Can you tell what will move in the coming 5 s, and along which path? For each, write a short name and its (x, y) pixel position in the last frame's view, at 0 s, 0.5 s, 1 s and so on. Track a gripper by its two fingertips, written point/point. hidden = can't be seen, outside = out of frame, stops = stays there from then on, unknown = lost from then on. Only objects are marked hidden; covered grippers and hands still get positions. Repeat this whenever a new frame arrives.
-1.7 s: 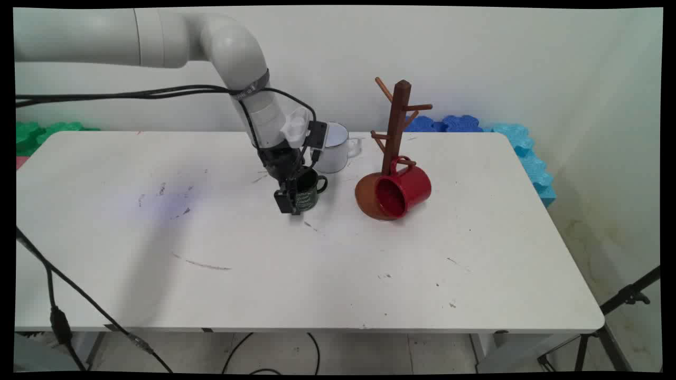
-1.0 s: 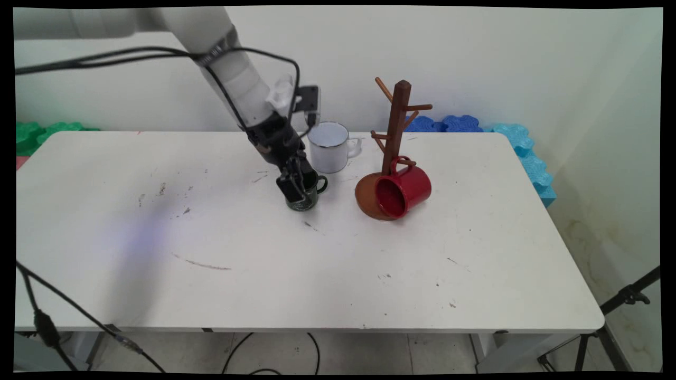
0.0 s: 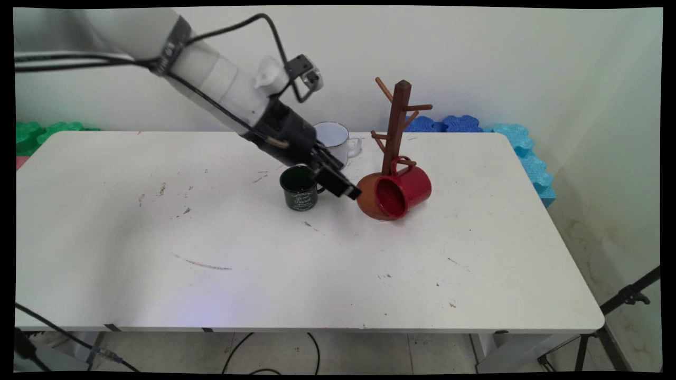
robot gripper: (357, 195)/(352, 167) (384, 197)/(375, 168) (412, 198)/(399, 170) (423, 204)/(410, 174) (433, 205)/(417, 175) (438, 204)/(422, 174) (440, 202)/(423, 173) (436, 199)/(423, 174) (432, 196)/(422, 175) stops

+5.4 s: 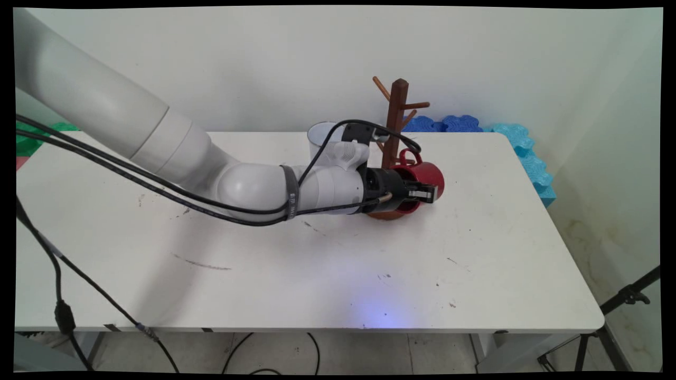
red mug: (417, 185) (423, 185) (411, 195) (396, 206) (367, 201) (338, 197) (315, 195) (305, 202) (302, 212) (304, 219) (306, 225)
robot gripper: (435, 194)/(428, 175) (440, 195)/(433, 176) (428, 210)/(421, 188) (413, 224)/(408, 200) (377, 220)/(375, 198) (342, 217)/(342, 195) (313, 218)/(315, 195) (297, 225)/(302, 202) (292, 234)/(297, 210) (293, 242)/(299, 216) (295, 247)/(301, 222)

